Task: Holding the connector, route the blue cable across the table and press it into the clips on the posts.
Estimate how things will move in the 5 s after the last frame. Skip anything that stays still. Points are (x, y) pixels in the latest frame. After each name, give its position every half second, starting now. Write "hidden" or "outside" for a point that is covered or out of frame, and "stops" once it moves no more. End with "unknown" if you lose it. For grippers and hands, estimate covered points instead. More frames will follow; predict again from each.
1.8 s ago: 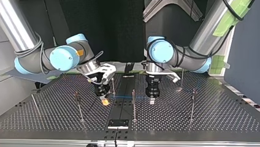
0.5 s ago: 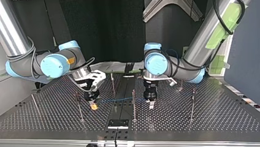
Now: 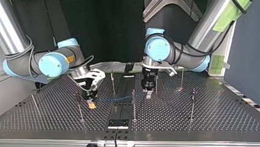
robot's left gripper: (147, 95) (145, 85) (140, 78) (126, 76) (121, 78) (121, 90) (118, 97) (118, 104) (120, 104) (119, 103) (121, 94)
robot's right gripper: (95, 102) (94, 103) (92, 101) (92, 100) (91, 100) (91, 100) (91, 100) (91, 100) (91, 100) (91, 100) (95, 94)

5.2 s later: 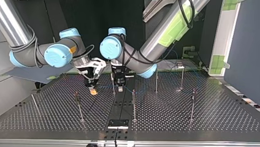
blue cable with connector: (152, 77) (152, 76) (152, 76) (152, 76) (152, 77) (152, 77) (151, 78) (149, 79) (147, 80) (146, 81) (145, 81)
robot's left gripper: (121, 91) (121, 85) (123, 74) (126, 67) (122, 70) (122, 71) (124, 74) (124, 79) (124, 83) (122, 89) (122, 88)
robot's right gripper: (96, 89) (96, 81) (97, 74) (96, 71) (97, 69) (96, 71) (95, 71) (91, 73) (86, 75) (82, 77) (80, 77)

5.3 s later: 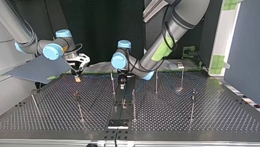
robot's left gripper: (123, 87) (121, 82) (120, 76) (112, 68) (100, 62) (101, 65) (97, 73) (101, 76) (102, 75) (103, 77) (101, 79)
robot's right gripper: (80, 77) (81, 77) (80, 77) (79, 77) (74, 79) (78, 77) (80, 76) (80, 77) (79, 77) (80, 77) (75, 82)

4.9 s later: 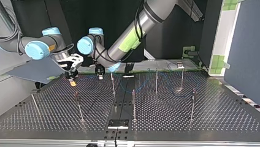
blue cable with connector: (143, 82) (141, 82) (138, 82) (136, 82) (133, 83) (132, 84) (131, 84) stops
robot's left gripper: (101, 79) (100, 81) (98, 83) (92, 88) (90, 94) (93, 100) (95, 99) (93, 97) (93, 93) (84, 86) (81, 83)
robot's right gripper: (76, 81) (72, 84) (67, 88) (64, 91) (61, 93) (57, 94) (54, 95) stops

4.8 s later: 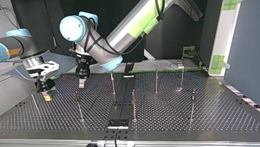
robot's left gripper: (82, 84) (83, 83) (87, 84) (92, 83) (101, 77) (106, 68) (114, 61) (119, 49) (125, 41) (130, 35) (131, 34)
robot's right gripper: (52, 95) (54, 95) (54, 95) (54, 95) (57, 95) (58, 95) (58, 95) (58, 95) stops

